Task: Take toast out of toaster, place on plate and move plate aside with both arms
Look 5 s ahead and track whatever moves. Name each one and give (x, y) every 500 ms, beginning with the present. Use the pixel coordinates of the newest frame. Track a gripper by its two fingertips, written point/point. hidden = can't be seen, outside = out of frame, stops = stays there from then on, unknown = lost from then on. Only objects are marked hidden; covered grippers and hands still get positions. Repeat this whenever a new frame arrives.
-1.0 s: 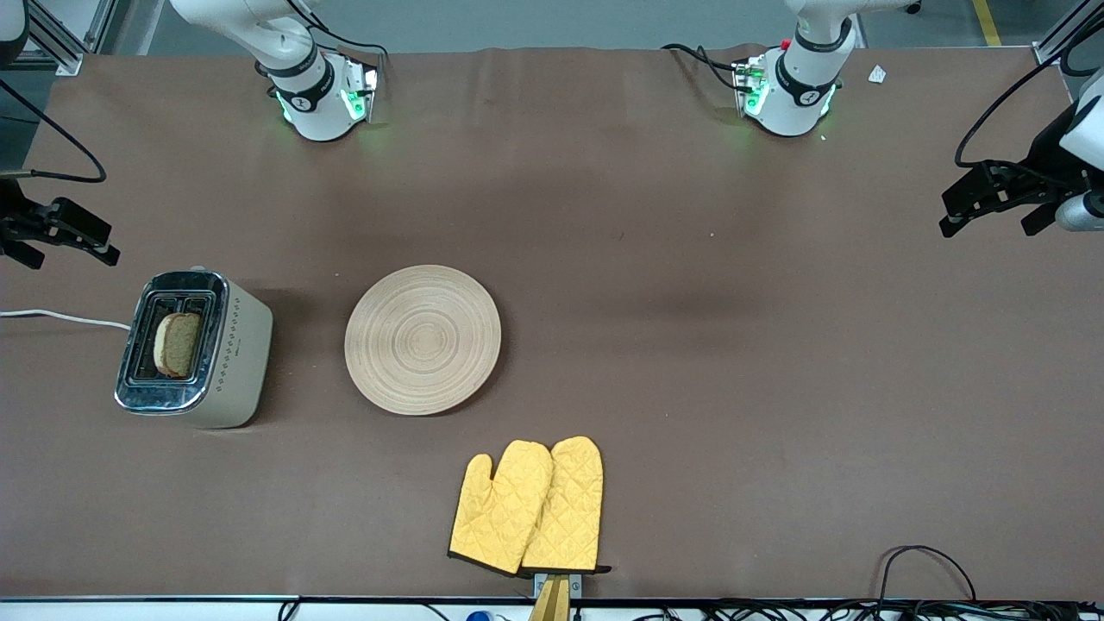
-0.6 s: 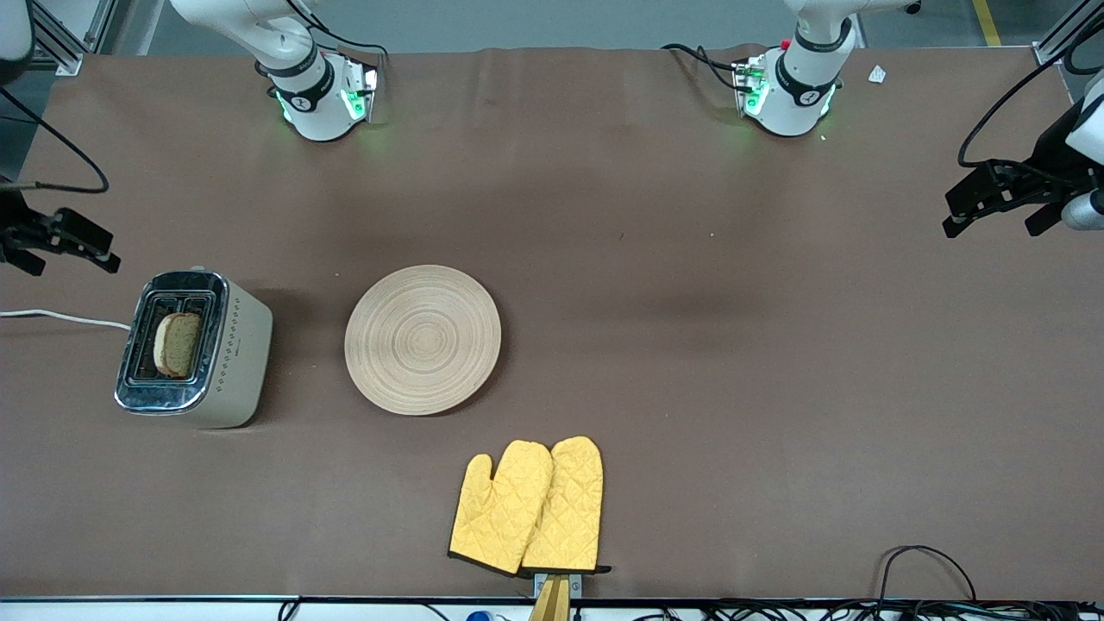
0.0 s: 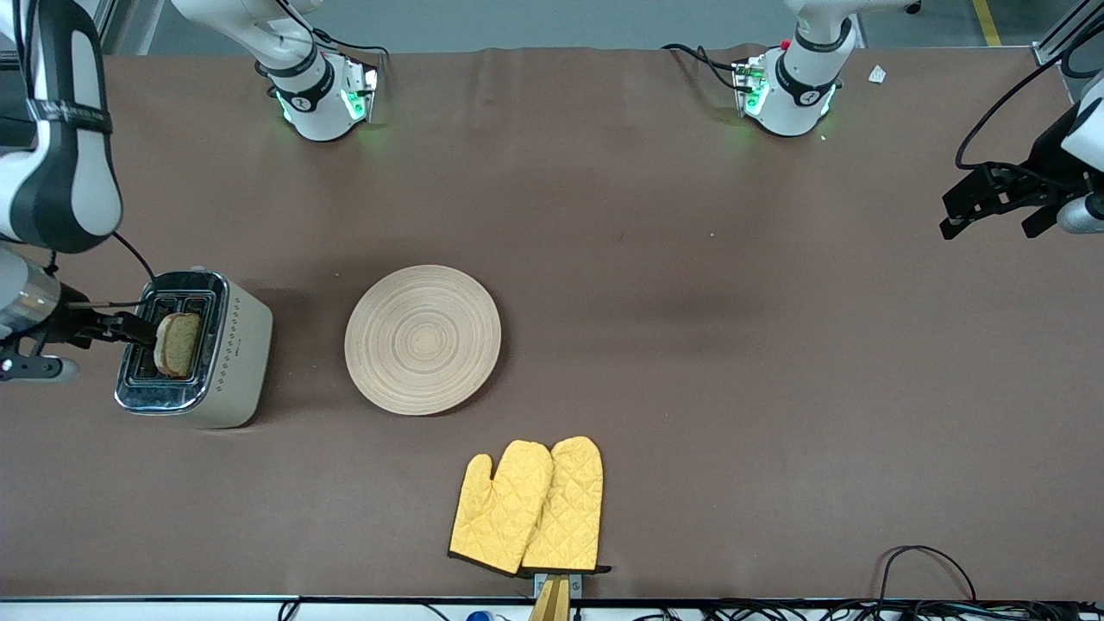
slice of toast: (176, 345) (176, 345) (176, 343) (211, 313) (344, 337) (435, 343) (420, 350) (409, 354) (409, 354) (408, 354) (423, 366)
robot's left gripper: (947, 233)/(1023, 232) (947, 234)/(1022, 233) (947, 234)/(1022, 233) (948, 234)/(1023, 233) (947, 234)/(1022, 233) (930, 236)/(1002, 239) (768, 282)/(807, 290) (581, 334)/(614, 334) (480, 327)/(512, 329) (478, 327)/(490, 329) (478, 337)/(482, 338)
robot's right gripper: (91, 343)/(151, 344) (128, 350)/(181, 347) (157, 345)/(169, 344) (174, 310)/(181, 309) (310, 333)/(316, 332) (424, 337)/(428, 336) (309, 347)/(341, 339) (211, 298)/(261, 290) (58, 255)/(123, 253) stops

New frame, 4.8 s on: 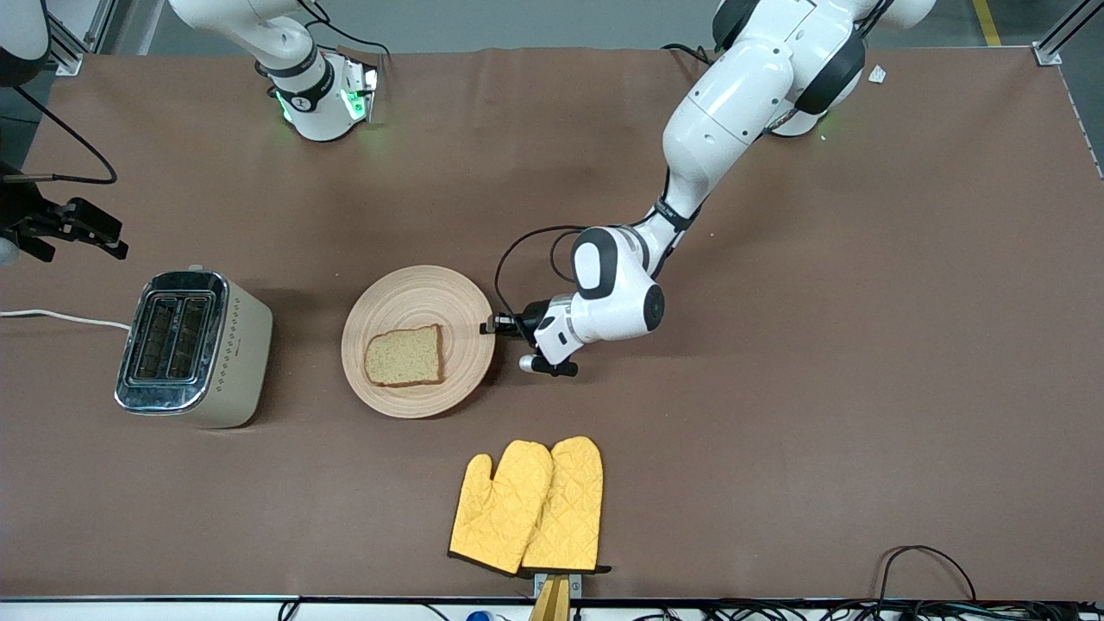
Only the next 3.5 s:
slice of toast: (404, 355) (458, 383) (574, 382) (690, 380) (773, 379) stops
round wooden plate: (417, 342) (477, 367) (593, 367) (709, 366) (792, 366) stops
robot's left gripper: (478, 330)/(483, 331) (550, 365)/(553, 366) (740, 374)/(742, 375) (855, 367)/(855, 368) (860, 369)/(860, 372) (860, 386)/(883, 402) (859, 374)/(917, 395) (948, 272)/(1025, 285)
robot's right gripper: (54, 256)/(122, 253) (62, 256)/(132, 252) (59, 255)/(128, 252) (50, 253)/(120, 252) (55, 254)/(125, 251) (57, 255)/(127, 251) (23, 247)/(99, 244) (8, 243)/(86, 241)

